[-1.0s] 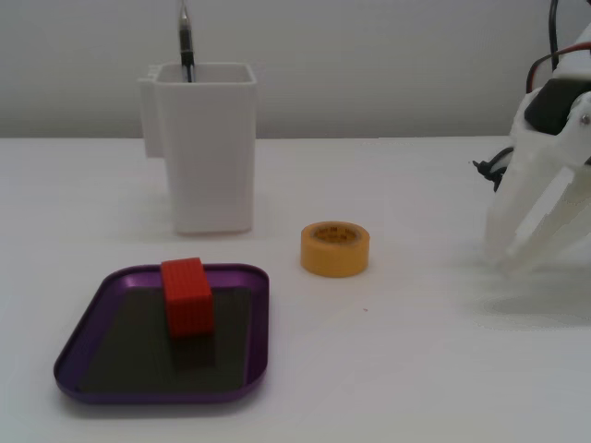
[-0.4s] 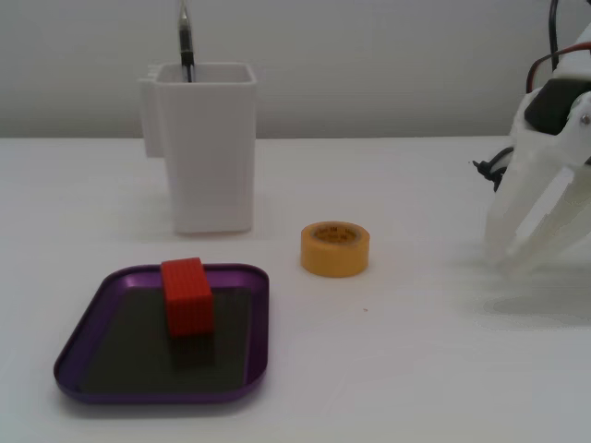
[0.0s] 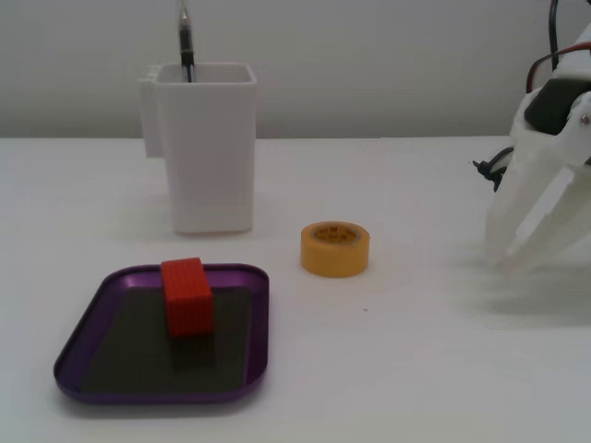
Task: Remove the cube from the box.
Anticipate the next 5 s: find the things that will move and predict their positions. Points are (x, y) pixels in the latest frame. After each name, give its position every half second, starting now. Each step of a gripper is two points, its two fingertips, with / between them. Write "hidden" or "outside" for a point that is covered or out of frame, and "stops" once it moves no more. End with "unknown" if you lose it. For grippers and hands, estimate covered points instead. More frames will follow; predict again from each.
white robot gripper: (491, 262)/(504, 271) (491, 262)/(504, 271) (491, 262)/(504, 271) (491, 262)/(504, 271) (491, 262)/(504, 271) (491, 262)/(504, 271) (464, 214)/(477, 229) (374, 109)/(429, 155) (274, 113)/(362, 163) (194, 209)/(289, 236) (137, 288)/(228, 294)

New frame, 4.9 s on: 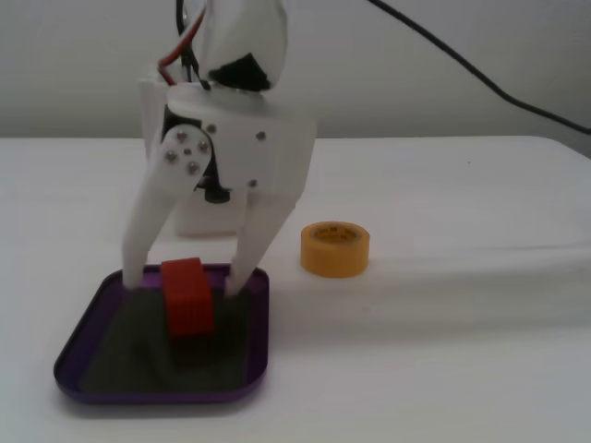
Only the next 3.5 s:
red block: (187, 297) (195, 292) (171, 212) (286, 131) (320, 244) (341, 312) (342, 316) (343, 319)
white robot gripper: (130, 286)/(230, 293) (163, 293)/(222, 296) (133, 215)/(198, 221) (248, 148)/(316, 148) (283, 250)/(350, 250) (305, 312)/(370, 312) outside outside

